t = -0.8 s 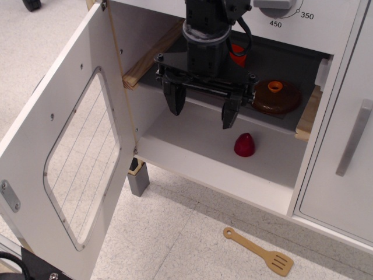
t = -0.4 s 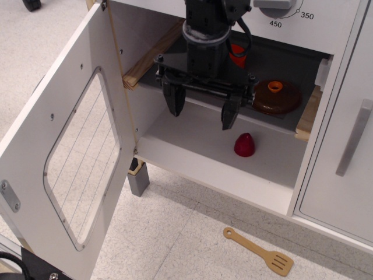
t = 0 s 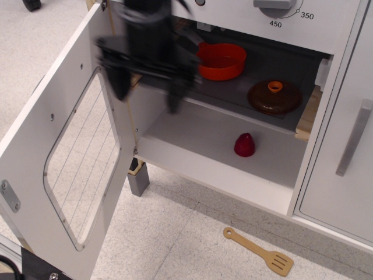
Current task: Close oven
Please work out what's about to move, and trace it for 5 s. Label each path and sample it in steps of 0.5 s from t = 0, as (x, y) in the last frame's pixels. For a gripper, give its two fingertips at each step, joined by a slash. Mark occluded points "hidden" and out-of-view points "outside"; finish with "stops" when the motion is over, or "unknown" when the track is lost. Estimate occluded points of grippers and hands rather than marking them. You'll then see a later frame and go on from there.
white oven door with window: (73, 155) (73, 155) (73, 155) (118, 153) (168, 147) (174, 145) (177, 143) (180, 142) (191, 133) (205, 118) (211, 108)
black robot gripper: (121, 100)/(173, 113) (42, 73)/(92, 84) (41, 86)/(91, 96) (93, 100)/(143, 101) (146, 96)/(198, 89) (146, 112)/(199, 116) (131, 149)/(179, 166) (140, 176)/(182, 197) (184, 165)/(228, 181) (226, 144)/(270, 156) (248, 136)/(292, 145)

